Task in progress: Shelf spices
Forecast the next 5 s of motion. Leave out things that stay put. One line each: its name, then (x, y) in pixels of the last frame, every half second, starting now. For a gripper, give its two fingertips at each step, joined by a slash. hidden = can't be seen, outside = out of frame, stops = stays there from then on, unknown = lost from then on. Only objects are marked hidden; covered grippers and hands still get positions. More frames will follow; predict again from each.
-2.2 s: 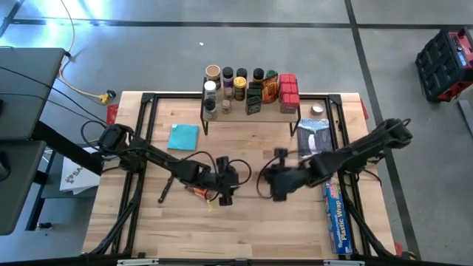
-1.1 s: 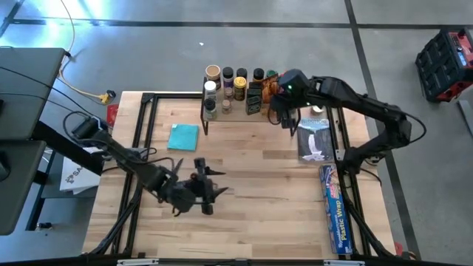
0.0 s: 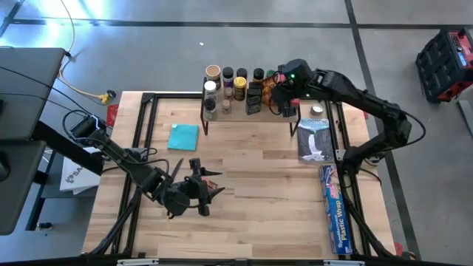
orange spice packet: (202, 188) (202, 188) (202, 188) (203, 188) (204, 187) (206, 188) (210, 189) (212, 187) (213, 186) (220, 192) (229, 202)
robot's left gripper: (222, 173)/(225, 187) (223, 174)/(225, 187) (222, 175)/(224, 189) (202, 188)/(206, 200) (191, 175)/(197, 182) (217, 173)/(220, 179) (202, 183)/(204, 187) (227, 187)/(227, 190) (197, 198)/(198, 200) (207, 177)/(208, 179) (214, 188)/(215, 190)
robot's right gripper: (271, 92)/(271, 92) (272, 91)/(272, 88) (271, 88)/(271, 85) (265, 138)/(265, 134) (264, 176)/(265, 173) (258, 179)/(258, 176) (257, 179)/(257, 176) (251, 178)/(251, 175) (218, 186)/(218, 183) (232, 197)/(231, 195) (242, 205)/(242, 202)

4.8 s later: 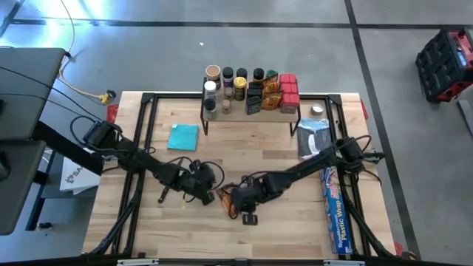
orange spice packet: (228, 202) (230, 202) (232, 202) (233, 202) (233, 204) (232, 206) (232, 205) (229, 198) (227, 199) (230, 198) (246, 167)
robot's left gripper: (215, 179)/(216, 181) (210, 194)/(211, 197) (218, 194)/(220, 199) (218, 189)/(222, 194) (221, 197)/(225, 201) (221, 205)/(223, 207) (219, 204)/(219, 204) (217, 193)/(217, 193) (219, 194)/(219, 194) (219, 193)/(219, 194) (215, 182)/(217, 192)
robot's right gripper: (239, 207)/(239, 204) (238, 206)/(238, 203) (241, 207)/(241, 204) (240, 207)/(240, 204) (240, 207)/(240, 205) (239, 207)/(239, 204) (240, 199)/(240, 196) (234, 195)/(234, 187) (229, 201)/(228, 191) (226, 196)/(226, 195) (243, 174)/(243, 174)

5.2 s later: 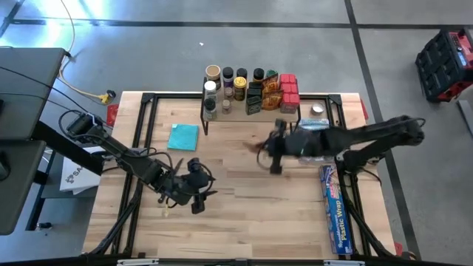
orange spice packet: (256, 147) (269, 115) (272, 103) (274, 98) (274, 103) stops
robot's left gripper: (215, 180)/(217, 191) (218, 179)/(219, 191) (218, 179)/(219, 190) (218, 179)/(220, 190) (218, 179)/(220, 191) (218, 179)/(220, 190) (200, 152)/(202, 161) (172, 129)/(174, 134) (186, 140)/(186, 142) (188, 137)/(188, 137) (178, 135)/(178, 135)
robot's right gripper: (255, 148)/(255, 148) (266, 113)/(266, 113) (271, 107)/(271, 107) (272, 106)/(272, 104) (274, 98)/(275, 96) (277, 93)/(277, 90) (296, 133)/(296, 133) (303, 164)/(303, 164) (307, 165)/(307, 165) (305, 168)/(305, 168) (302, 172)/(302, 172)

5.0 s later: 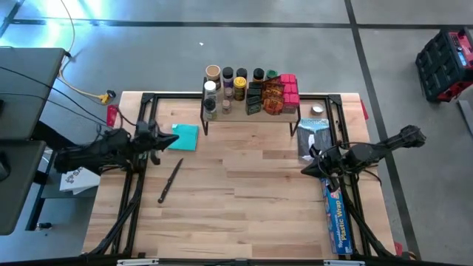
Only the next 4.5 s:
robot's left gripper: (178, 135)/(178, 135) (184, 143)/(184, 143) (187, 144)/(187, 144) stops
robot's right gripper: (302, 172)/(302, 172) (302, 171)/(302, 171) (298, 156)/(298, 156) (294, 149)/(294, 149) (293, 151)/(293, 151) (295, 150)/(295, 150) stops

